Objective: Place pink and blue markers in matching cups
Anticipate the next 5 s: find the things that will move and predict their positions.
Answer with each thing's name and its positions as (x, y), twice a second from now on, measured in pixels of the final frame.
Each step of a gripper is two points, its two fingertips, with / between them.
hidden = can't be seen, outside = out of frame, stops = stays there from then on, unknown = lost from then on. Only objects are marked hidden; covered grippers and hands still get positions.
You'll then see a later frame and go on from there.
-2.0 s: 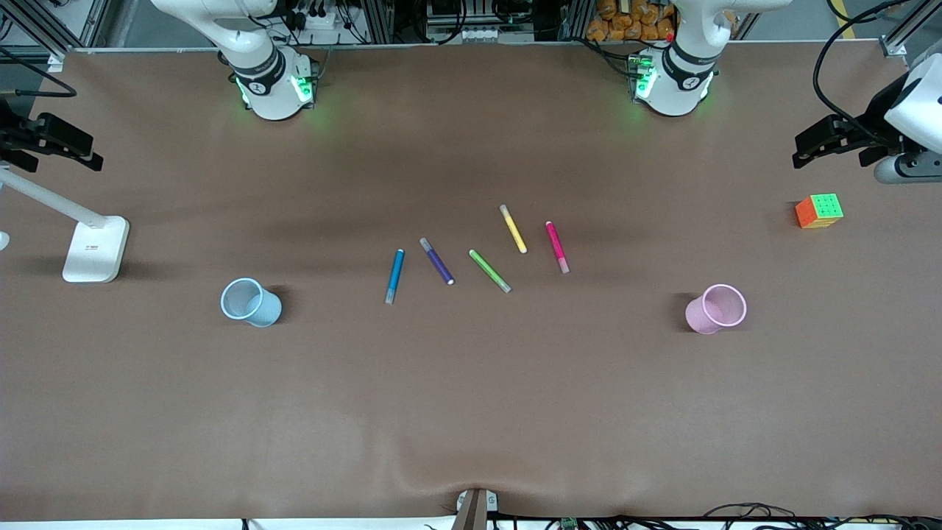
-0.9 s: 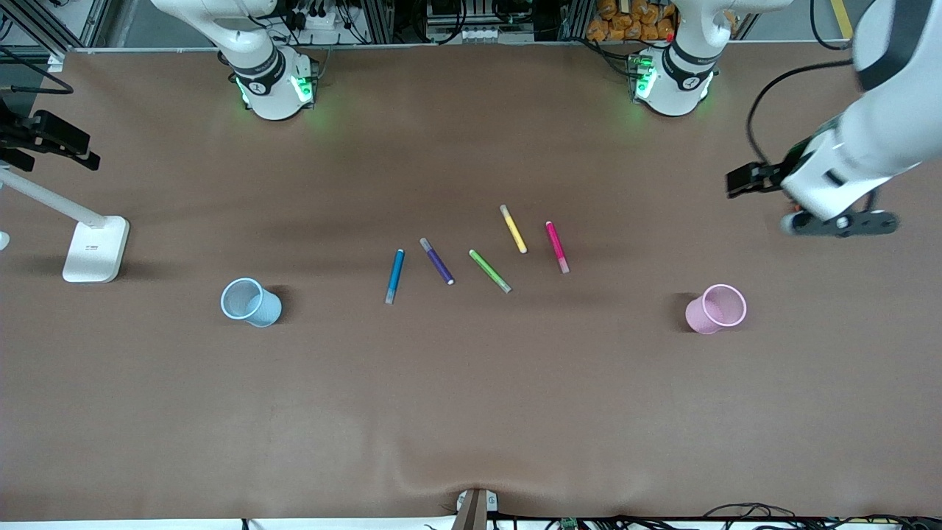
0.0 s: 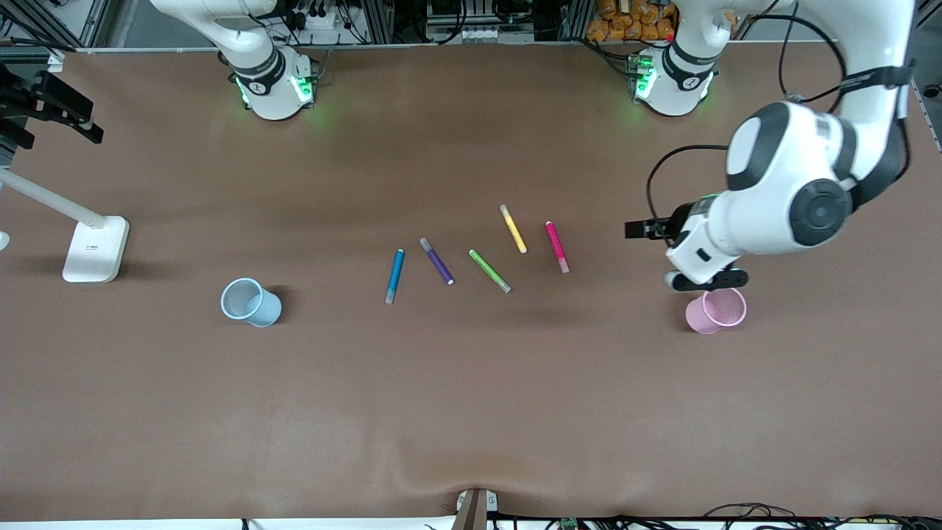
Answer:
pink marker: (556, 247) (556, 247) (556, 247) (556, 247) (556, 247) (556, 247) (556, 247) (556, 247) (558, 250) (573, 254) (603, 262)
robot's left gripper: (631, 232)/(675, 229) (582, 245)/(622, 239) (555, 248)/(593, 240) (538, 251)/(576, 241) (528, 250)/(563, 240) (543, 257)/(570, 248) (547, 261)/(570, 252) (553, 259)/(566, 254) (555, 260)/(561, 258) (580, 268)/(586, 265) (607, 276)/(613, 272)
robot's right gripper: (36, 144)/(100, 139) (36, 145)/(100, 141) (39, 147)/(103, 142) (69, 152)/(132, 144) (151, 183)/(207, 178) (238, 241)/(289, 239) (315, 279)/(360, 281) (356, 292)/(397, 295) (373, 288)/(410, 292) stops

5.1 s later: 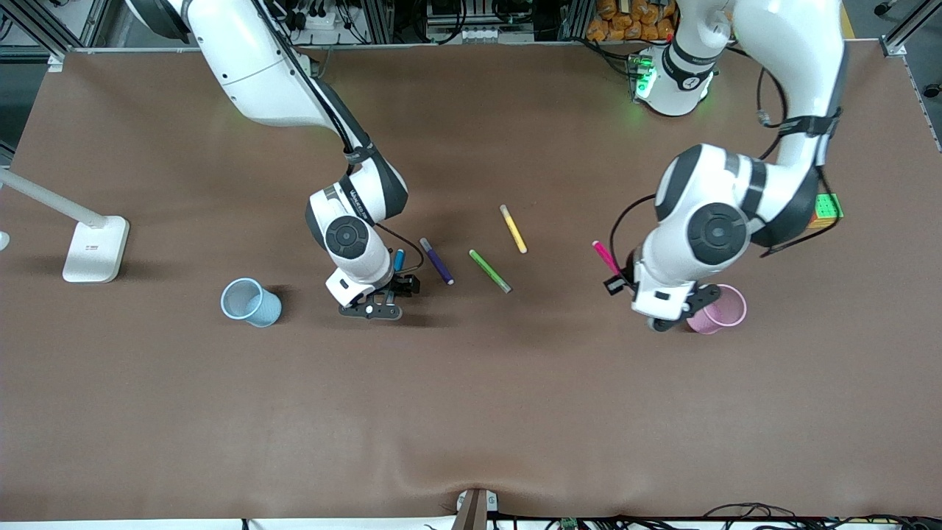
pink marker: (612, 265) (667, 271) (696, 265) (728, 263) (756, 272) (759, 291) (777, 308) hidden hidden hidden hidden
blue marker: (395, 275) (395, 275) (395, 275) (393, 275) (386, 278) (372, 284) hidden hidden (276, 309) (248, 304) (241, 298)
robot's left gripper: (620, 279)/(627, 275) (678, 286)/(685, 281) (697, 281)/(704, 276) (748, 275)/(755, 270) (766, 283)/(772, 277) (780, 302)/(786, 295) (799, 317)/(804, 310) (767, 322)/(771, 314) (741, 318)/(744, 311) (736, 319)/(745, 305) (730, 327)/(763, 293)
robot's right gripper: (370, 292)/(406, 293) (372, 292)/(408, 294) (372, 293)/(409, 295) (377, 295)/(403, 297) (385, 298)/(391, 298) (367, 314)/(374, 312) (357, 330)/(364, 326) (311, 345)/(317, 339) (284, 323)/(290, 316) (257, 312)/(262, 305) (252, 313)/(256, 305)

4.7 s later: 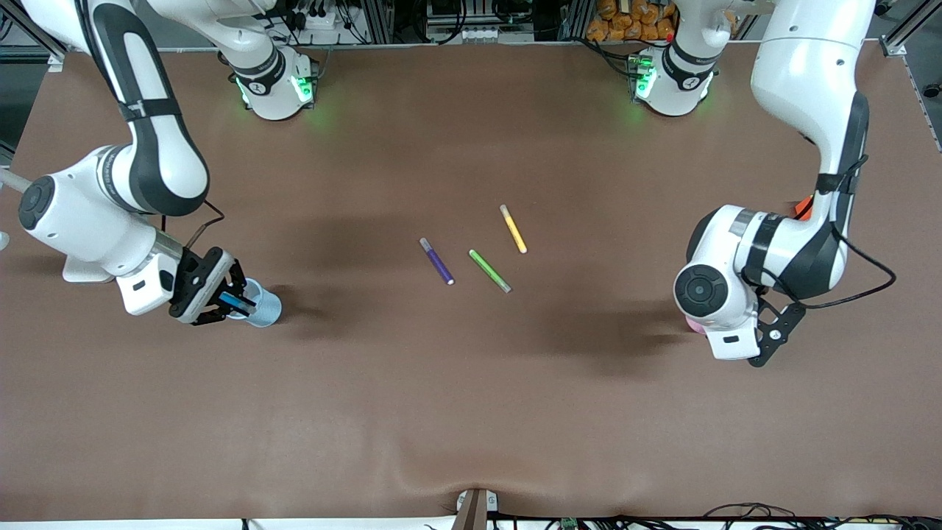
robot's left gripper: (736, 324)/(755, 299) (733, 324)/(772, 292) (734, 305)/(783, 280) (767, 276)/(822, 250) (803, 246)/(861, 227) (808, 233)/(870, 224) (813, 227)/(876, 221) (817, 226)/(880, 220) (817, 225)/(880, 220) (817, 225)/(880, 220) (825, 211)/(888, 204)
robot's right gripper: (246, 313)/(250, 306) (253, 312)/(257, 304) (269, 295)/(271, 287) (261, 283)/(263, 275) (257, 291)/(258, 283) (254, 291)/(255, 284) (245, 296)/(246, 288) (239, 303)/(240, 266) (206, 315)/(214, 269) (185, 302)/(201, 256) (139, 273)/(171, 231)

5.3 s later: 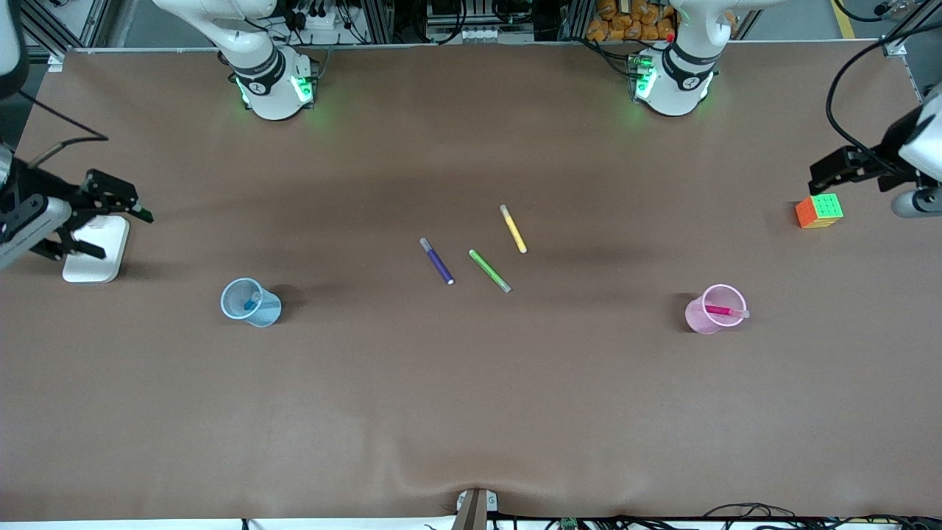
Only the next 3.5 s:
robot's left gripper: (815, 192)/(878, 187) (804, 179)/(867, 175) stops
robot's right gripper: (106, 253)/(150, 220) (70, 219)/(127, 202) (27, 184)/(86, 185) (33, 172)/(88, 179) (31, 165)/(87, 172) (37, 166)/(93, 172) (49, 167)/(105, 171) (52, 169)/(110, 170)

